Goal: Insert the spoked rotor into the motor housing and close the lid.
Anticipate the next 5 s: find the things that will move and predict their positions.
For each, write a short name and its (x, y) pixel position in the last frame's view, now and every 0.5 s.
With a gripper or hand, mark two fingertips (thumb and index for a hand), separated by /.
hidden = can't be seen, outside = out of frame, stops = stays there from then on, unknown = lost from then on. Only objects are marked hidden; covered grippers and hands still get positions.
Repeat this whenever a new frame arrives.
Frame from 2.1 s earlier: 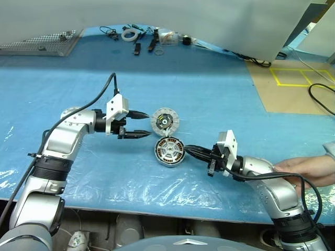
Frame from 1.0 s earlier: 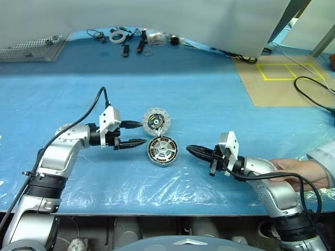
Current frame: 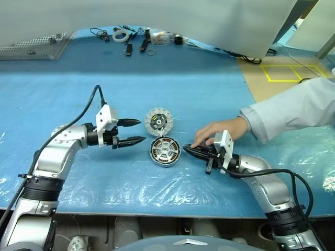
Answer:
left gripper: (141, 122)/(146, 138) (142, 128)/(147, 144) (143, 133)/(148, 149) (142, 132)/(147, 148) (141, 132)/(146, 148) (140, 134)/(146, 150) (141, 143)/(146, 159) (142, 142)/(147, 157) stops
human hand on the right: (206, 144)/(192, 146) (194, 137)/(188, 146) (189, 134)/(193, 146) (221, 143)/(223, 154) (248, 151)/(249, 160) (243, 164)/(233, 157) (249, 166)/(235, 151) (251, 162)/(235, 149) (255, 158)/(237, 150) outside outside

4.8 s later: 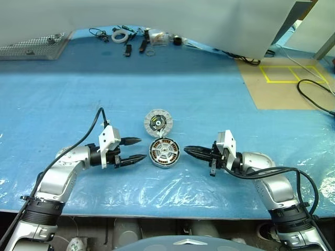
left gripper: (142, 140)/(147, 155) (143, 139)/(148, 155) (144, 140)/(150, 155) (145, 136)/(150, 153) (152, 134)/(154, 143) (164, 140)/(166, 144) (171, 142)/(171, 144) (175, 141)/(175, 144) (175, 146)/(174, 149) (173, 147)/(172, 149) (169, 134)/(169, 136)
right gripper: (184, 147)/(184, 150) (183, 143)/(183, 145) (179, 141)/(179, 143) (186, 147)/(186, 149) (190, 148)/(189, 150) (191, 147)/(191, 149) (193, 149)/(192, 151) (195, 152)/(194, 154) (196, 154)/(196, 156) (195, 153)/(195, 155) (195, 151)/(194, 153)

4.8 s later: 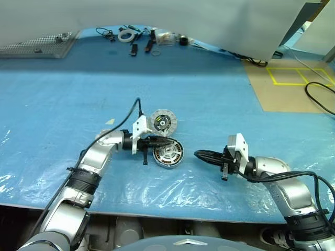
round silver motor lid: (163, 123) (164, 123) (165, 123) (167, 123) (170, 123) (172, 127) (174, 140) (175, 150) (174, 150) (173, 149) (171, 149)
left gripper: (173, 140)/(173, 142) (163, 126)/(163, 127) (152, 111)/(152, 113) (160, 107)/(160, 108) (171, 111)/(171, 113) (178, 121)/(178, 124) (179, 138)/(178, 140) (174, 144)/(173, 146) (167, 135)/(166, 137) (150, 146)/(150, 149) (145, 146)/(145, 148)
right gripper: (194, 152)/(194, 154) (195, 149)/(195, 151) (196, 146)/(196, 148) (198, 150)/(198, 152) (200, 152)/(200, 155) (203, 156)/(202, 158) (202, 154)/(202, 156) (201, 150)/(201, 152) (196, 145)/(196, 147) (189, 139)/(188, 142) (184, 136)/(183, 148)

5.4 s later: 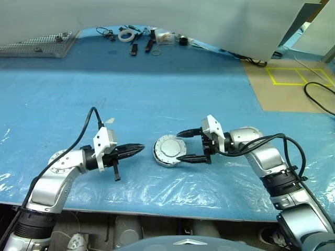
round silver motor lid: (171, 149) (171, 149) (169, 150) (167, 150) (167, 151) (163, 151) (169, 153) (170, 155) stops
left gripper: (144, 146)/(145, 148) (146, 145)/(147, 147) (147, 146)/(147, 148) (147, 146)/(147, 148) (147, 146)/(147, 149) (147, 146)/(147, 148) (152, 147)/(152, 149) (166, 143)/(166, 145) (161, 154)/(161, 156) stops
right gripper: (176, 135)/(176, 158) (168, 136)/(169, 159) (165, 138)/(165, 161) (162, 139)/(162, 160) (163, 140)/(163, 159) (159, 140)/(159, 160) (164, 142)/(164, 161) (165, 144)/(165, 163) stops

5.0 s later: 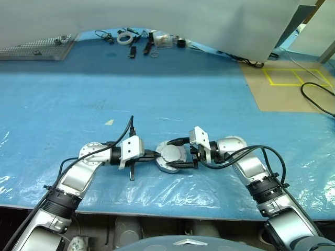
round silver motor lid: (171, 155) (171, 155) (172, 156) (172, 156) (171, 155) (170, 156) (168, 157) (168, 157) (166, 150) (167, 126) (158, 99)
round motor housing with copper coils and spoked rotor: (171, 158) (171, 158) (172, 159) (172, 159) (171, 159) (170, 159) (169, 159) (168, 158) (167, 152) (167, 129) (159, 101)
left gripper: (161, 154)/(161, 156) (161, 153)/(161, 155) (162, 154)/(162, 156) (160, 156)/(160, 158) (160, 156)/(160, 158) (159, 156)/(159, 158) (157, 154)/(157, 157) (155, 148)/(156, 150) (147, 124)/(147, 126) (135, 124)/(135, 126) (130, 111)/(132, 115)
right gripper: (167, 143)/(166, 164) (171, 138)/(170, 161) (198, 130)/(192, 138) (189, 158)/(191, 159) (173, 158)/(177, 161) (172, 153)/(176, 157) (174, 150)/(176, 154) (174, 148)/(176, 152) (173, 141)/(175, 146) (175, 118)/(177, 126) (170, 91)/(172, 101)

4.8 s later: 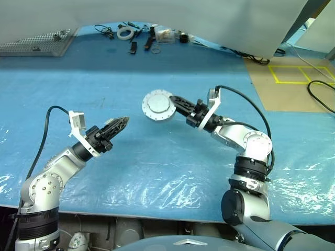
round silver motor lid: (159, 105) (157, 90) (155, 86) (157, 90) (159, 94) (160, 94) (146, 92) (111, 90) (81, 94) (81, 106) (78, 107)
round motor housing with copper coils and spoked rotor: (159, 107) (158, 93) (156, 90) (158, 93) (159, 97) (161, 96) (146, 94) (111, 92) (82, 96) (82, 108) (79, 110)
left gripper: (128, 117)/(128, 120) (134, 101)/(137, 107) (147, 87)/(150, 99) (161, 81)/(161, 94) (164, 83)/(164, 94) (164, 83)/(164, 93) (149, 80)/(150, 91) (113, 79)/(116, 89) (83, 84)/(87, 94) (86, 97)/(87, 108) (58, 100)/(57, 115)
right gripper: (170, 97)/(172, 106) (170, 82)/(171, 93) (169, 78)/(170, 90) (170, 82)/(171, 94) (171, 85)/(172, 97) (173, 81)/(173, 96) (174, 77)/(174, 95) (179, 80)/(180, 94) (183, 84)/(184, 95) (181, 90)/(183, 99) (177, 93)/(180, 102)

